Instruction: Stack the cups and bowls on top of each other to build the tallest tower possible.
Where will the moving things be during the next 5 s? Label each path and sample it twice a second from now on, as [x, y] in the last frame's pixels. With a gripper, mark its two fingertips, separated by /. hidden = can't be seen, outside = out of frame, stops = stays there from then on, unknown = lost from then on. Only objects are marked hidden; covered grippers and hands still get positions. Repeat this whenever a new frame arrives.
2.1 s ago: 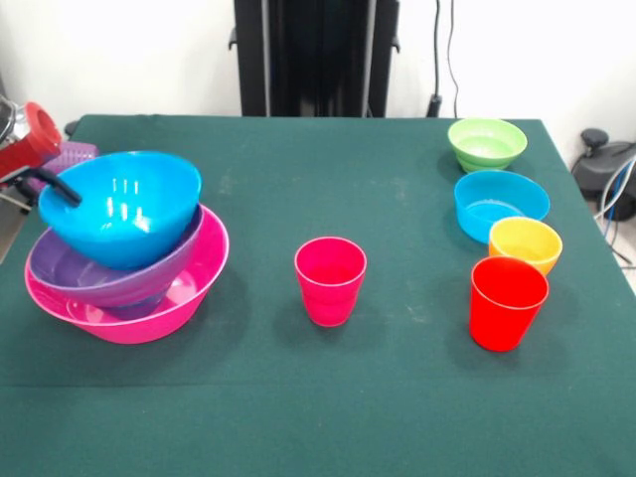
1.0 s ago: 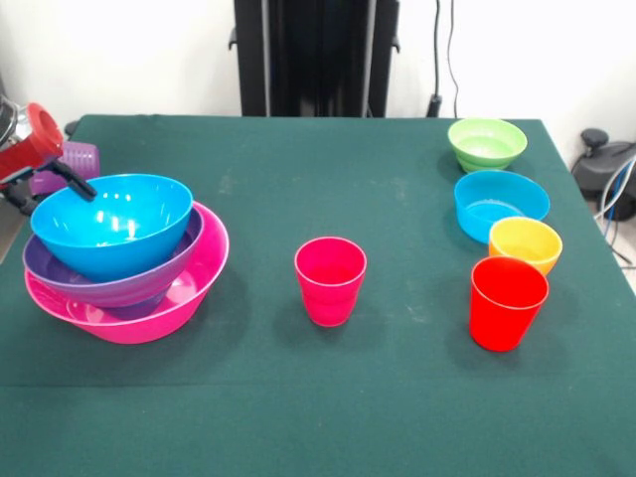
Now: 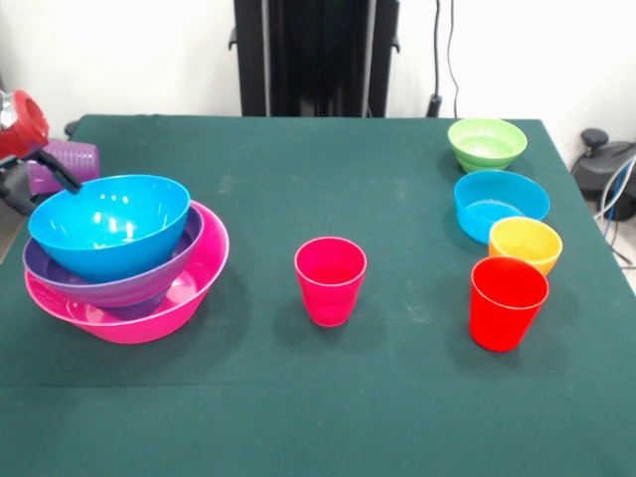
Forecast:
gripper: [74, 190]/[41, 207] [46, 173]/[9, 189] [31, 159]/outside [41, 129]/[0, 145] [84, 77]/[43, 97] [172, 25]/[131, 47] [241, 25]/[199, 41] [282, 82]/[238, 89] [294, 109]/[251, 112] [308, 126]/[265, 127] [337, 146]/[295, 146]

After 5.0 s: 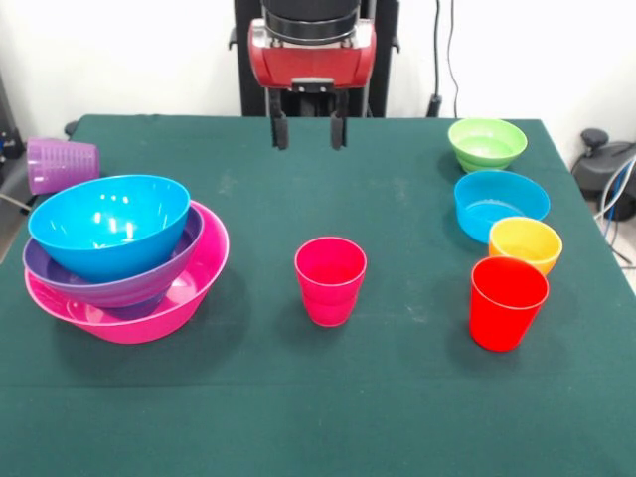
gripper: [337, 146]/[295, 146] [352, 163]/[310, 163] [359, 188]/[320, 188] [364, 216]/[327, 216] [372, 232]/[335, 232] [381, 239]/[344, 238] [376, 244]/[339, 242] [377, 244]/[340, 242] [379, 245]/[341, 242] [368, 245]/[330, 242] [356, 241]/[317, 237]

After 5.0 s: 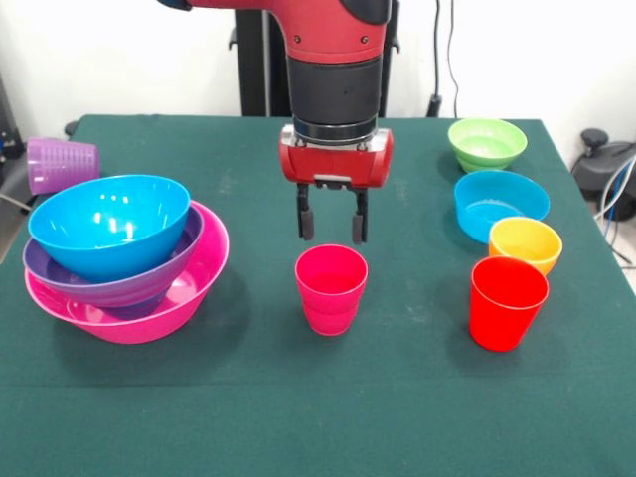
pink cup: [331, 287] [331, 287] [331, 287] [331, 287] [331, 287] [341, 280] [348, 268] [341, 263] [323, 272] [292, 266] [266, 252]
gripper: [356, 241]/[317, 237] [358, 241]/[319, 237] [365, 243]/[326, 239] [367, 245]/[328, 242] [382, 265]/[344, 262] [402, 273]/[365, 271] [404, 273]/[368, 271] [382, 270]/[369, 268] [358, 268]/[358, 268] [332, 265]/[332, 265] [301, 253]/[301, 253]

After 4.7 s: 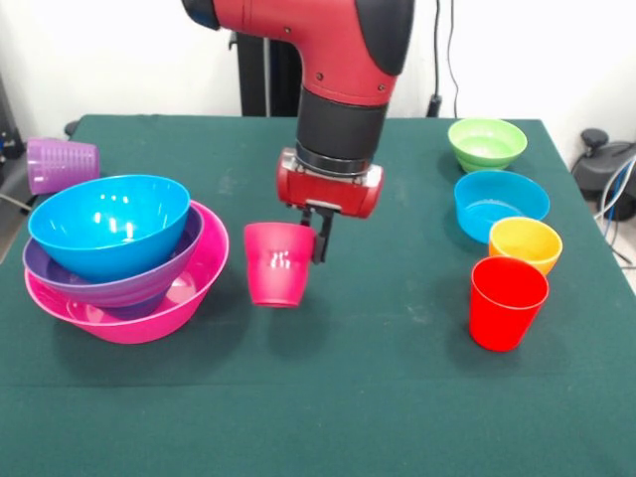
pink cup: [278, 262] [261, 244] [269, 214] [319, 204] [375, 180] [379, 126] [367, 95] [365, 82] [347, 70] [316, 70] [289, 80]
gripper: [311, 259]/[311, 259] [294, 242]/[294, 242] [305, 210]/[305, 210] [360, 198]/[360, 198] [426, 171]/[426, 171] [418, 101]/[418, 101] [401, 70]/[401, 70] [403, 64]/[403, 64] [381, 49]/[381, 49] [337, 50]/[337, 50] [323, 61]/[323, 61]

